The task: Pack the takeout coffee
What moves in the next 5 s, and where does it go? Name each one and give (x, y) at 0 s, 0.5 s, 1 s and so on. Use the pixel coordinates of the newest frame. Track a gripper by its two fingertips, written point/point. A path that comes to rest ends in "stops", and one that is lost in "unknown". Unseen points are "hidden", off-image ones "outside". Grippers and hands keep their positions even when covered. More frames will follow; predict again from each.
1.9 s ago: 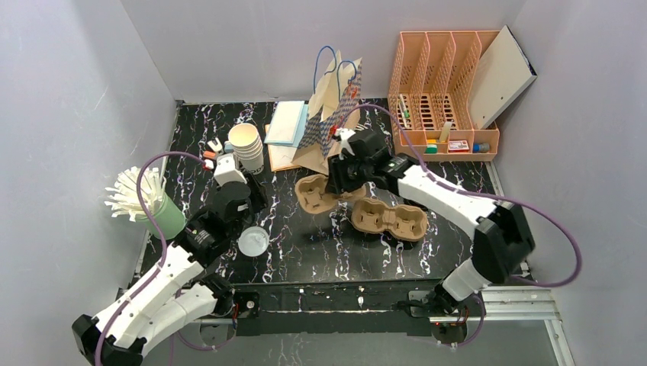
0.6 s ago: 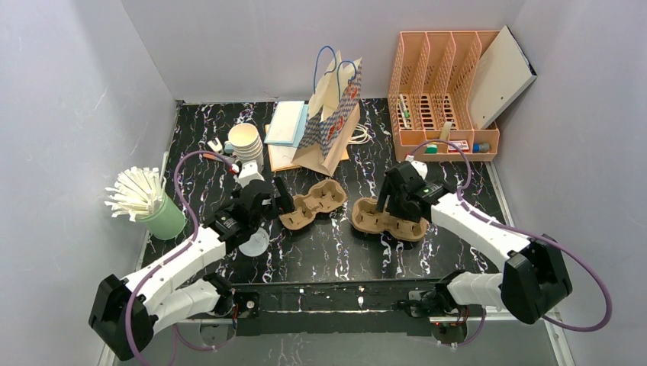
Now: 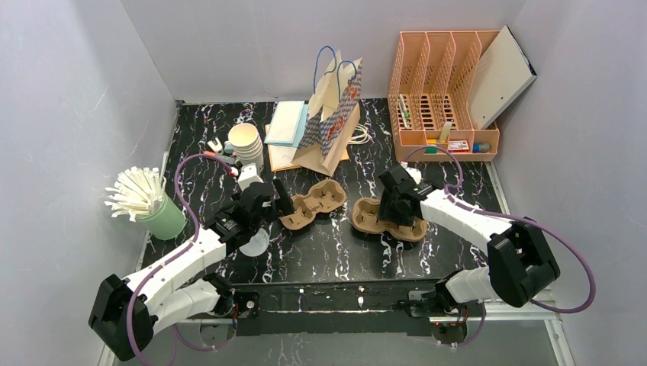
brown pulp cup carrier: (312, 204) (312, 204) (312, 204) (312, 204) (312, 204) (312, 204) (312, 204) (323, 197) (349, 173) (347, 137) (330, 128)
brown pulp cup carrier: (389, 219) (407, 185) (453, 197) (472, 202) stops
checkered paper bag with blue handles: (330, 116) (330, 116) (330, 116) (330, 116) (330, 116) (330, 116) (330, 116) (330, 116) (330, 116) (326, 129) (327, 164)
robot's left gripper: (263, 209)/(291, 200) (264, 207)/(292, 198) (268, 207)/(294, 197) (268, 211)/(294, 201) (266, 187)/(291, 180) (262, 141)/(285, 134) (269, 115)/(289, 110) (291, 90)/(310, 88) (314, 91)/(322, 91) (320, 96)/(322, 96) (315, 131)/(317, 132)
robot's right gripper: (382, 218)/(397, 222) (406, 182)/(420, 189) (475, 184)/(481, 198) (469, 176)/(482, 202) (356, 195)/(378, 193) (315, 209)/(330, 199) (307, 210)/(318, 200) (322, 199)/(331, 190) (353, 176)/(364, 168) (349, 132)/(361, 122) (324, 134)/(332, 120)

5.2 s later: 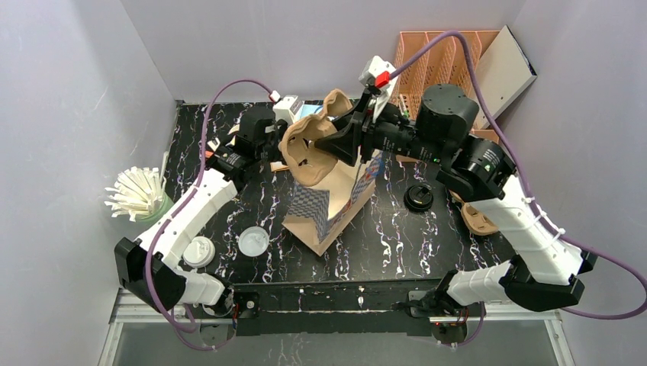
brown pulp cup carrier: (316, 136) (329, 142) (334, 148) (336, 154) (344, 154) (342, 165) (337, 184) (335, 197) (334, 204) (333, 208) (332, 213)
robot's left gripper: (317, 154)/(319, 154) (315, 162)/(316, 162) (314, 163)/(315, 164) (313, 164)/(314, 164) (310, 163)/(312, 163) (309, 163)/(311, 164) (306, 162)/(308, 162) (304, 159)/(305, 160) (302, 155)/(304, 155) stops
robot's right gripper: (315, 141)/(322, 127) (316, 160)/(323, 152) (327, 161)/(331, 158) (330, 162)/(335, 160) (343, 158)/(351, 155) (340, 172)/(350, 167) (339, 188)/(349, 180) (340, 196)/(350, 188) (338, 209)/(347, 201) (340, 220)/(349, 212) (338, 224)/(347, 217)

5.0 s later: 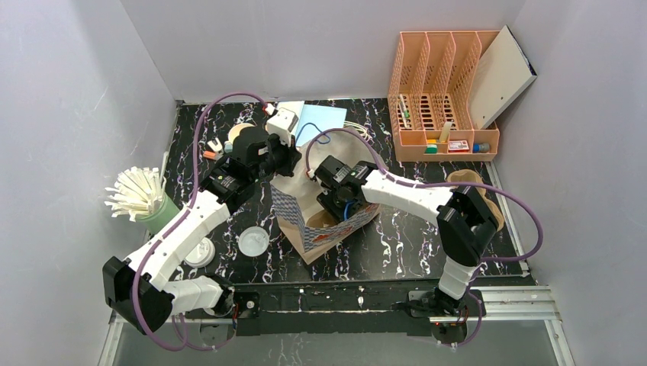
brown pulp cup carrier: (332, 213) (332, 215) (332, 216) (332, 216) (332, 214) (332, 210) hidden (335, 199) hidden (355, 162) (359, 148)
checkered paper bag with blue handles: (327, 195) (327, 195) (328, 194) (328, 194) (328, 193) (329, 191) (331, 187) (333, 180) (338, 171) (351, 150) (357, 137)
robot's left gripper: (299, 153)/(301, 154) (298, 151)/(299, 152) (300, 151)/(301, 152) (300, 151)/(302, 152) (301, 151)/(302, 152) (303, 152)/(304, 152) (304, 149)/(305, 150) (303, 146)/(304, 147) (305, 143)/(307, 143) (309, 125)/(323, 127) (275, 108)/(299, 109)
robot's right gripper: (338, 224)/(347, 217) (338, 228)/(347, 220) (338, 230)/(347, 222) (338, 230)/(346, 223) (334, 233)/(354, 216) (323, 206)/(346, 188) (338, 158)/(368, 143) (374, 134)/(397, 129) (373, 124)/(375, 124) (386, 83)/(386, 83) (373, 59)/(392, 53)

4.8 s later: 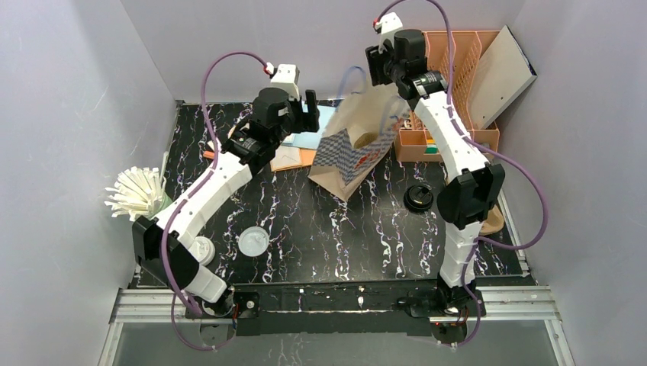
stack of white paper cups: (247, 149) (247, 149) (247, 149) (247, 149) (247, 151) (251, 163) (254, 174) (259, 176) stops
green paper cup: (245, 142) hidden hidden hidden hidden hidden (250, 166) (256, 168) stops
robot's left gripper: (291, 109)/(317, 111) (260, 118)/(272, 119) (257, 132)/(269, 134) (248, 134)/(258, 135) (251, 136)/(253, 136) (253, 140)/(254, 140) (257, 158)/(260, 159) (260, 162)/(267, 162) (264, 165)/(273, 167) (271, 169)/(273, 169) (272, 170)/(275, 170)
robot's right gripper: (371, 70)/(387, 64) (383, 56)/(402, 52) (333, 122)/(346, 115) (323, 145)/(334, 138) (314, 149)/(323, 142) (275, 164)/(284, 157) (267, 195)/(282, 177) (265, 198)/(278, 176) (263, 196)/(277, 175) (262, 193)/(276, 172) (259, 191)/(274, 169)

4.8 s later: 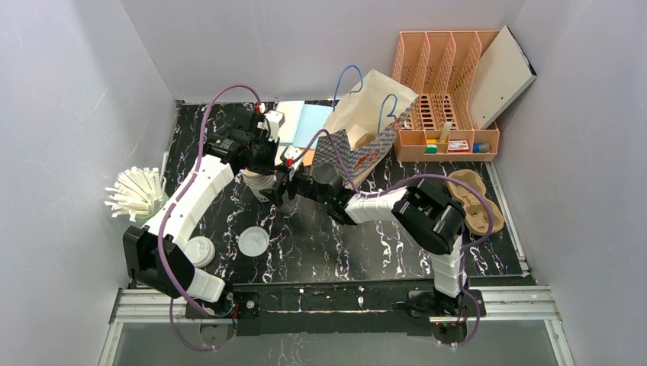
robot's left gripper: (273, 169)/(274, 170) (263, 167)/(274, 170) (264, 162)/(273, 165) (264, 159)/(274, 162) (266, 161)/(273, 163) (269, 164)/(270, 164) (268, 165)/(270, 166) (268, 168)/(270, 169) (269, 168)/(270, 168) (267, 166)/(268, 167) (263, 163)/(265, 164)
robot's right gripper: (260, 189)/(274, 167) (258, 188)/(272, 166) (258, 187)/(272, 165) (258, 187)/(272, 165) (258, 187)/(272, 165) (258, 187)/(272, 165) (256, 187)/(270, 165) (252, 184)/(267, 162) stops

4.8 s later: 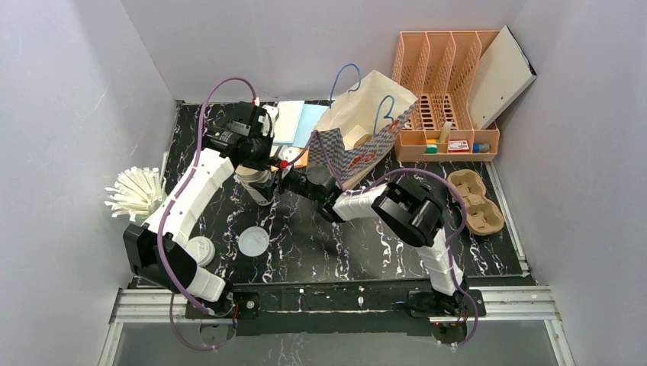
green paper cup: (253, 173) (253, 159) (253, 146) (239, 129) (253, 131) (286, 173) (313, 210) (334, 223) hidden hidden (339, 227)
robot's left gripper: (264, 165)/(266, 166) (266, 159)/(267, 159) (257, 135)/(259, 135) (235, 122)/(237, 123) (248, 122)/(249, 122) (282, 162)/(284, 163) (324, 218)/(325, 218) (344, 231)/(345, 233) (344, 222)/(354, 230) (328, 215)/(341, 223) (299, 216)/(310, 220)
robot's right gripper: (250, 181)/(263, 160) (252, 185)/(265, 165) (253, 186)/(266, 165) (253, 184)/(267, 160) (263, 163)/(282, 139) (322, 146)/(351, 133) (365, 187)/(386, 184) (401, 195)/(419, 201) (415, 195)/(434, 207) (427, 189)/(436, 195) (427, 187)/(435, 191)

